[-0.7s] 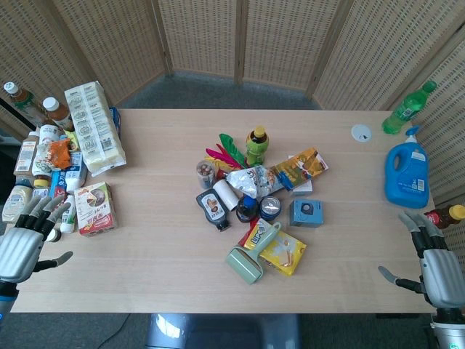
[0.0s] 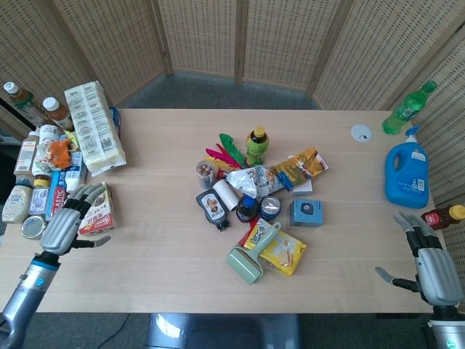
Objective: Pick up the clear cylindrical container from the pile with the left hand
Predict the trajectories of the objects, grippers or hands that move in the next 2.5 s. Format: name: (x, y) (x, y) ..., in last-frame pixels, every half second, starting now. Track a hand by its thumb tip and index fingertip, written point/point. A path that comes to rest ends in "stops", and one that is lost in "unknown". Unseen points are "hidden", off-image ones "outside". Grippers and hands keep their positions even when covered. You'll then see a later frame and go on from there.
left robot hand: (110, 237)/(105, 187) (151, 211)/(139, 165) (176, 199)/(165, 155) (197, 198)/(186, 154) (208, 195)/(201, 166) (205, 182)/(201, 164)

